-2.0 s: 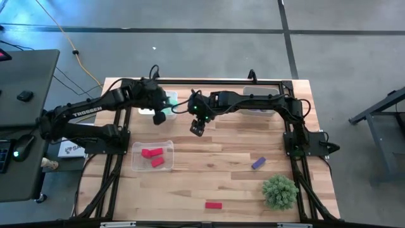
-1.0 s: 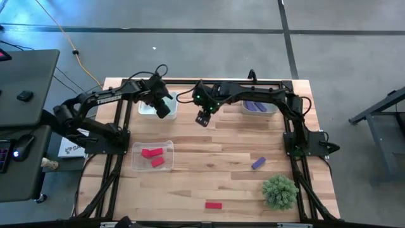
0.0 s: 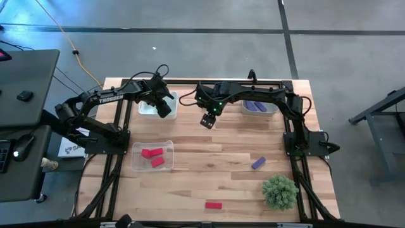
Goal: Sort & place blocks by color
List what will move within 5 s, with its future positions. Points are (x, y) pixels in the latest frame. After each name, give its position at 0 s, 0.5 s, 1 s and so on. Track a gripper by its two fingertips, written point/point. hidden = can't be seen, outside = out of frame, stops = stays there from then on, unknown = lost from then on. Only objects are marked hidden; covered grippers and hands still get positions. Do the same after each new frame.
robot's left gripper: (163, 102)/(165, 105) (162, 100)/(165, 104) (168, 94)/(171, 99) (171, 98)/(173, 103) (171, 98)/(173, 103) (171, 98)/(173, 103) (176, 110)/(178, 115) (179, 125)/(181, 130) (179, 132)/(181, 137) (179, 132)/(181, 137) (180, 125)/(181, 130)
robot's right gripper: (207, 122)/(211, 115) (216, 133)/(220, 126) (225, 149)/(227, 140) (232, 155)/(231, 146) (239, 157)/(237, 148) (252, 160)/(250, 151) (260, 164)/(257, 155) (261, 166)/(258, 158) (260, 167)/(257, 159) (258, 168)/(257, 165) (240, 162)/(241, 159)

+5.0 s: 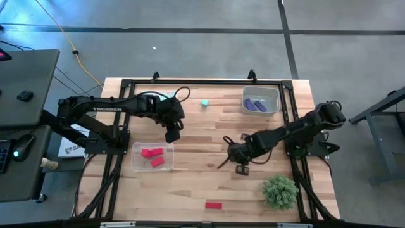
robot's left gripper: (180, 124)/(181, 129) (181, 113)/(182, 119) (181, 111)/(182, 116) (180, 108)/(182, 113) (181, 103)/(183, 108) (184, 101)/(187, 105) (185, 100)/(187, 105) (184, 100)/(187, 105) (185, 91)/(189, 98) (190, 84)/(192, 93) (192, 84)/(193, 92)
robot's right gripper: (238, 160)/(239, 157) (224, 134)/(226, 131) (235, 103)/(238, 101) (251, 92)/(253, 90) (260, 103)/(262, 101) (260, 109)/(262, 107) (259, 110)/(263, 106) (257, 104)/(262, 100) (252, 98)/(258, 95) (240, 90)/(246, 88) (235, 95)/(241, 93)

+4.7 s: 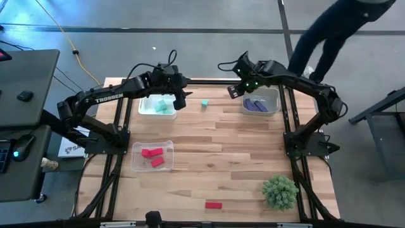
teal block: (204, 103) (204, 103) (204, 103) (204, 103) (204, 103) (204, 103) (204, 103) (204, 103) (204, 103) (201, 97) (192, 87)
robot's left gripper: (190, 83)/(192, 92) (193, 85)/(194, 93) (198, 93)/(198, 101) (205, 92)/(205, 100) (207, 98)/(205, 105) (207, 99)/(205, 106) (205, 101)/(203, 108) (205, 103)/(204, 108) (205, 106)/(205, 106) (202, 103)/(202, 103) (193, 88)/(193, 88)

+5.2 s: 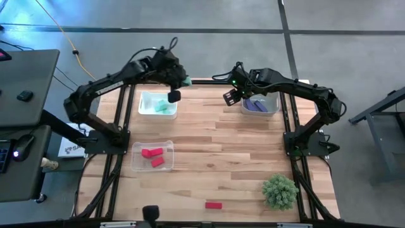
teal block: (187, 82) (174, 84) (165, 83) hidden hidden hidden hidden hidden (170, 105) stops
robot's left gripper: (188, 84)/(188, 84) (174, 87)/(174, 87) (164, 86)/(164, 86) (161, 90)/(161, 90) (157, 99)/(157, 99) (155, 102)/(155, 102) (158, 103)/(158, 103) (157, 103)/(158, 105) (156, 98)/(158, 101) (161, 94)/(163, 97) (163, 110)/(163, 115)

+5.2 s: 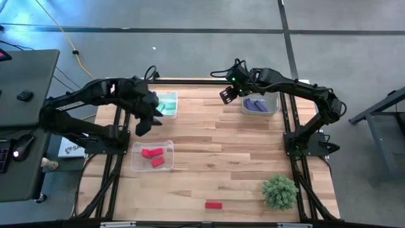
red block: (213, 205) (213, 205) (213, 205) (213, 205) (213, 205) (213, 205) (213, 205) (213, 205) (213, 205) (214, 204) (208, 184)
robot's left gripper: (162, 118)/(162, 123) (162, 132)/(162, 137) (158, 143)/(157, 149) (156, 147)/(155, 153) (157, 146)/(156, 152) (161, 138)/(161, 144) (162, 131)/(164, 137) (164, 128)/(166, 134) (164, 128)/(166, 133) (164, 129)/(166, 134) (164, 131)/(166, 136)
robot's right gripper: (228, 93)/(233, 90) (224, 102)/(228, 99) (219, 126)/(223, 122) (219, 154)/(221, 147) (218, 176)/(219, 165) (219, 193)/(218, 183) (218, 206)/(217, 196) (217, 212)/(216, 201) (218, 210)/(217, 201) (218, 206)/(218, 202) (214, 186)/(213, 182)

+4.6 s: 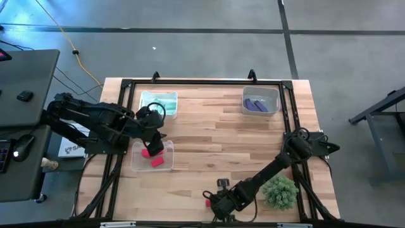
red block: (214, 203) (207, 179) (200, 154) (195, 133) (193, 116) (189, 109) (189, 106) (189, 106) (187, 108) (174, 123) (162, 137)
robot's left gripper: (164, 129)/(166, 135) (165, 132)/(167, 137) (169, 128)/(171, 131) (177, 120)/(179, 122) (183, 110)/(185, 112) (183, 107)/(186, 109) (190, 106)/(192, 107) (192, 104)/(192, 105) (192, 105)/(192, 105) (173, 119)/(173, 119) (164, 140)/(164, 140)
robot's right gripper: (218, 204)/(218, 201) (212, 182)/(212, 179) (204, 157)/(204, 154) (199, 136)/(199, 132) (198, 119)/(198, 115) (193, 110)/(194, 106) (191, 107)/(192, 104) (191, 107)/(192, 104) (191, 108)/(192, 103) (197, 102)/(201, 94) (199, 99)/(205, 91)

